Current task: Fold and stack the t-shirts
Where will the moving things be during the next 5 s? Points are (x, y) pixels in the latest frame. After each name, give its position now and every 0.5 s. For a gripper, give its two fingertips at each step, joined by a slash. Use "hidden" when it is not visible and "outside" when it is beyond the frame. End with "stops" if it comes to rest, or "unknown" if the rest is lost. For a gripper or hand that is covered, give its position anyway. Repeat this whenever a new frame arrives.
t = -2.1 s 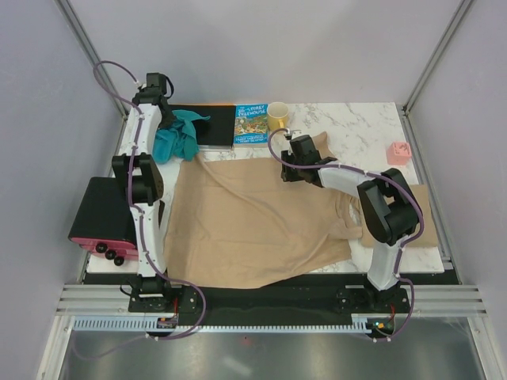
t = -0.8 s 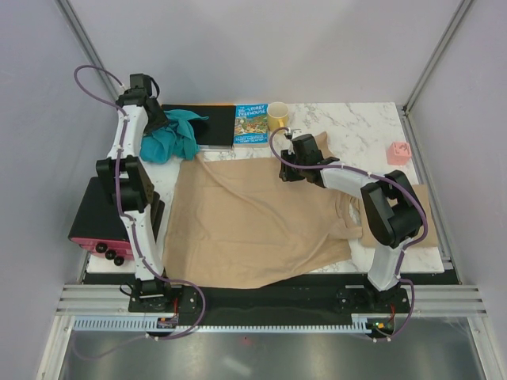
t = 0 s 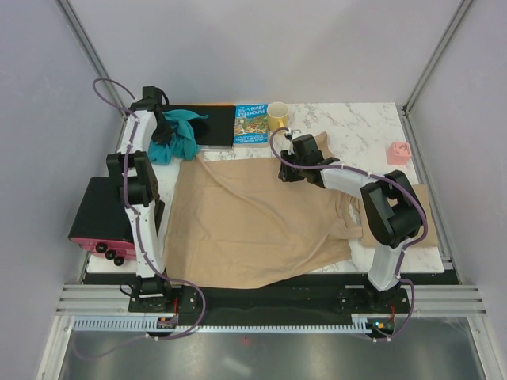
teal t-shirt: (173, 137) (172, 132) (166, 121) (159, 107) (158, 116) (160, 132) (151, 126) stops
robot's left gripper: (168, 144)/(168, 144) (164, 131)/(164, 131) (145, 84)/(145, 84) (131, 60)/(131, 60) (140, 82)/(144, 80) (158, 120)/(170, 114) (189, 161)/(189, 161) (199, 179)/(199, 179) (201, 180)/(201, 180) (197, 182)/(197, 182) (195, 183)/(195, 183)
robot's right gripper: (280, 176)/(285, 175) (279, 177)/(284, 176) (278, 177)/(283, 177) (278, 178)/(282, 177) (277, 180)/(282, 179) (277, 175)/(282, 175) (273, 176)/(277, 175) (271, 166)/(276, 165) (274, 166)/(274, 166) (276, 160)/(276, 160) (280, 158)/(280, 158)

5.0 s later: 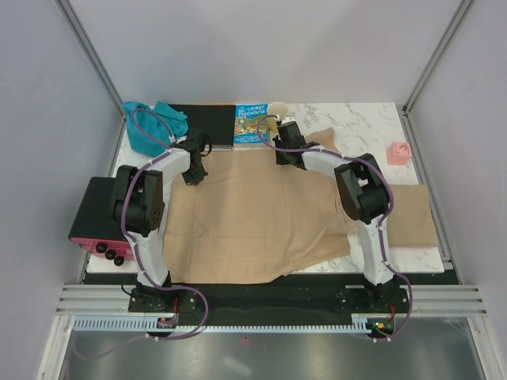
robot's left gripper: (195, 183)/(195, 183) (189, 171)/(192, 169) (178, 151)/(184, 148) (168, 149)/(176, 146) (181, 162)/(188, 160) (185, 160)/(191, 158) (185, 160)/(191, 158) (184, 160)/(190, 158) (185, 161)/(190, 159) (187, 164)/(194, 161) (188, 164)/(195, 161)
robot's right gripper: (280, 158)/(280, 158) (286, 147)/(296, 146) (312, 126)/(325, 126) (336, 73)/(350, 75) (327, 114)/(339, 115) (328, 118)/(340, 119) (327, 127)/(334, 127) (328, 131)/(328, 131) (327, 124)/(327, 124) (324, 124)/(324, 124) (316, 146)/(316, 146)

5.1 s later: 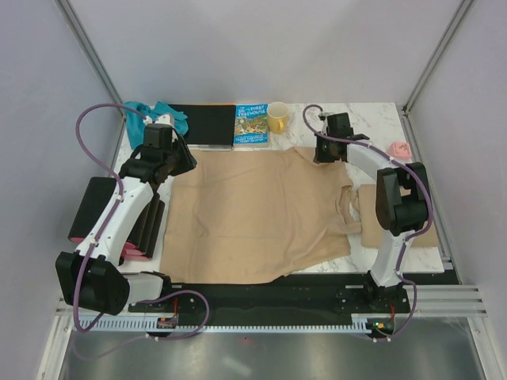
robot's left gripper: (188, 164)/(195, 161) (189, 164)/(196, 162) (189, 165)/(196, 163) (189, 165)/(196, 163) (189, 165)/(196, 163) (189, 165)/(196, 163) (190, 165)/(196, 163) (190, 167)/(197, 164) (188, 154)/(197, 150) (190, 152)/(198, 149) (181, 151)/(188, 147)
robot's right gripper: (315, 159)/(315, 159) (312, 170)/(317, 170) (309, 153)/(317, 153) (309, 145)/(319, 145) (308, 147)/(318, 147) (310, 151)/(311, 151) (311, 151)/(311, 151) (313, 136)/(313, 136) (308, 138)/(308, 138) (307, 143)/(307, 143) (312, 137)/(312, 137)

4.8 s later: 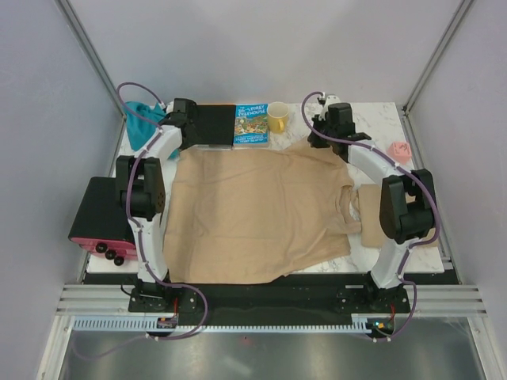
robot's left gripper: (186, 147)/(194, 143) (179, 150)/(187, 146) (183, 153)/(189, 149) (184, 154)/(188, 152) (182, 161)/(191, 156) (186, 159)/(186, 159) (185, 170)/(190, 168) (183, 157)/(189, 154) (185, 152)/(191, 150) (186, 154)/(192, 151) (187, 156)/(193, 154)

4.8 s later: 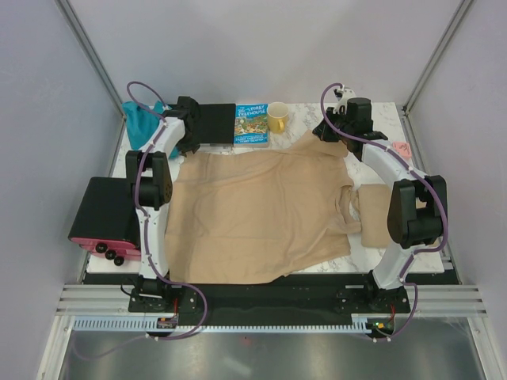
robot's left gripper: (186, 155)/(193, 153) (187, 157)/(194, 154) (188, 163)/(194, 161) (192, 168)/(198, 167) (192, 152)/(198, 150) (192, 154)/(199, 152) (190, 153)/(197, 151) (189, 157)/(195, 155) (192, 156)/(192, 156) (189, 161)/(189, 161) (185, 137)/(185, 137)

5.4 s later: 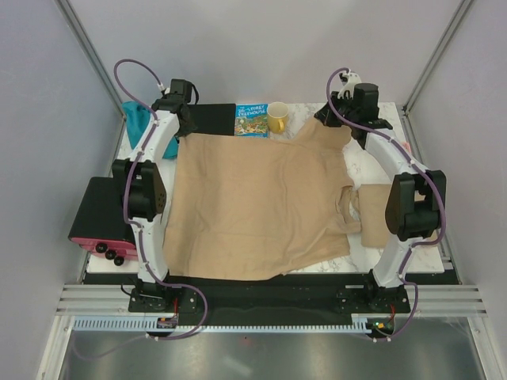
robot's left gripper: (185, 135)/(185, 135) (180, 124)/(180, 124) (180, 141)/(180, 141) (175, 151)/(175, 151) (173, 148)/(173, 148) (175, 142)/(175, 142) (175, 148)/(175, 148) (181, 139)/(181, 139) (183, 123)/(183, 123) (181, 126)/(181, 126) (175, 144)/(175, 144)
robot's right gripper: (316, 115)/(316, 115) (310, 109)/(310, 109) (302, 133)/(302, 133) (306, 152)/(306, 152) (320, 137)/(320, 137) (319, 132)/(319, 132) (307, 148)/(307, 148) (313, 149)/(313, 149) (317, 130)/(317, 130) (319, 125)/(319, 125) (309, 148)/(309, 148)

